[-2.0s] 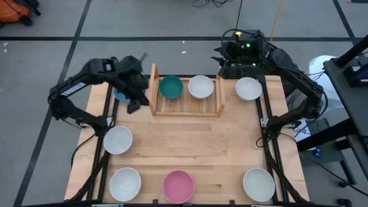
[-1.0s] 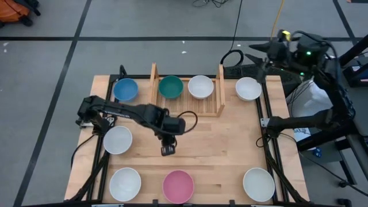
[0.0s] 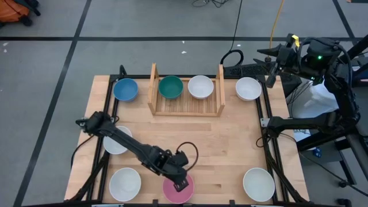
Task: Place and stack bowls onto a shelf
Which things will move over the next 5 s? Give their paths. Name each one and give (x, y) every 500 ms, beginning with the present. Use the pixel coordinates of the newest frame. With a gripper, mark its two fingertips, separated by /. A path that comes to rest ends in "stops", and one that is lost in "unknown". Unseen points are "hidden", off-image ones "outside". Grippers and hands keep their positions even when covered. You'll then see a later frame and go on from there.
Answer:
pink bowl: (178, 187) (178, 187) (179, 187) (179, 187) (179, 187) (177, 167) (175, 135) (173, 102) (170, 71) (173, 78) (171, 81)
robot's left gripper: (182, 172)/(184, 174) (184, 173)/(185, 176) (177, 169)/(177, 172) (177, 168)/(177, 171) (176, 172)/(176, 175) (177, 169)/(177, 169) (177, 141)/(177, 142) (164, 92)/(165, 92) (162, 63)/(162, 63) (167, 71)/(167, 71) (165, 74)/(165, 74)
robot's right gripper: (253, 59)/(256, 51) (252, 61)/(255, 54) (252, 61)/(255, 53) (252, 61)/(255, 54) (252, 62)/(255, 54) (252, 62)/(255, 54) (252, 61)/(255, 54) (251, 61)/(254, 54) (247, 61)/(250, 54) (243, 61)/(246, 54) (243, 61)/(246, 54)

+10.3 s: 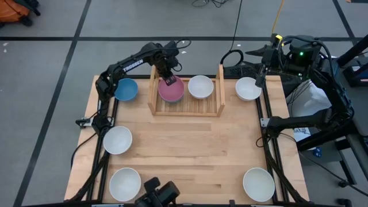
robot's left gripper: (167, 76)/(169, 78) (172, 68)/(173, 70) (173, 71)/(173, 71) (174, 74)/(174, 74) (175, 75)/(175, 75) (176, 78)/(176, 78) (175, 75)/(175, 75) (169, 92)/(169, 92) (173, 95)/(173, 95) (173, 99)/(173, 99) (173, 100)/(173, 100)

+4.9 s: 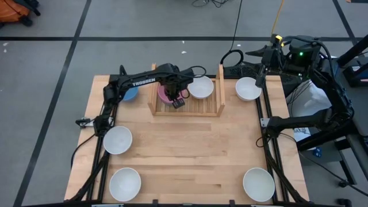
white bowl: (248, 89) (248, 89) (248, 89) (248, 89) (248, 89) (248, 89) (248, 89) (248, 89) (248, 89) (249, 84) (251, 72)
robot's left gripper: (173, 99)/(173, 99) (172, 103)/(172, 103) (172, 99)/(172, 99) (172, 93)/(172, 93) (163, 87)/(163, 87) (160, 87)/(161, 87) stops
robot's right gripper: (243, 61)/(246, 54) (243, 61)/(246, 54) (243, 60)/(246, 52) (245, 61)/(247, 53) (255, 77)/(258, 71) (250, 76)/(255, 73) (244, 81)/(248, 79) (242, 92)/(246, 91) (241, 98)/(244, 97) (241, 98)/(242, 97) (247, 91)/(247, 91)

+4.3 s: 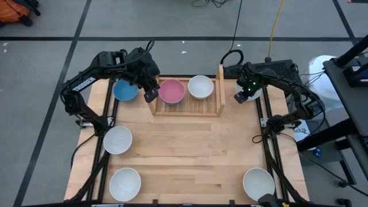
white bowl: (248, 89) (250, 77) (252, 65) (242, 58) (216, 62) (203, 72) (202, 81) (204, 84) stops
robot's left gripper: (160, 88)/(160, 88) (160, 88)/(160, 88) (160, 88)/(160, 88) (160, 88)/(160, 88) (160, 88)/(160, 88) (160, 88)/(160, 88) (160, 88)/(160, 88) (160, 88)/(160, 88) (160, 88)/(160, 88) (158, 89)/(158, 89) (157, 95)/(157, 96)
robot's right gripper: (240, 99)/(243, 97) (244, 96)/(244, 96) (251, 80)/(251, 80) (235, 68)/(235, 68) (210, 74)/(210, 74) (201, 84)/(201, 84) (200, 90)/(200, 90) (204, 95)/(204, 95) (205, 98)/(205, 96) (205, 95)/(204, 89) (211, 82)/(211, 75)

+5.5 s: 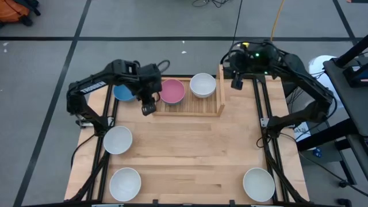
white bowl: (125, 184) (125, 184) (125, 184) (125, 184) (125, 184) (125, 184) (125, 184) (125, 183) (136, 178) (155, 165) (165, 124)
robot's left gripper: (154, 103)/(155, 106) (141, 123)/(143, 125) (131, 147)/(132, 150) (132, 168)/(132, 172) (126, 170)/(127, 173) (128, 172)/(128, 175) (129, 167)/(130, 171) (128, 167)/(129, 170) (131, 167)/(131, 167) (149, 154)/(149, 155) (163, 113)/(163, 113)

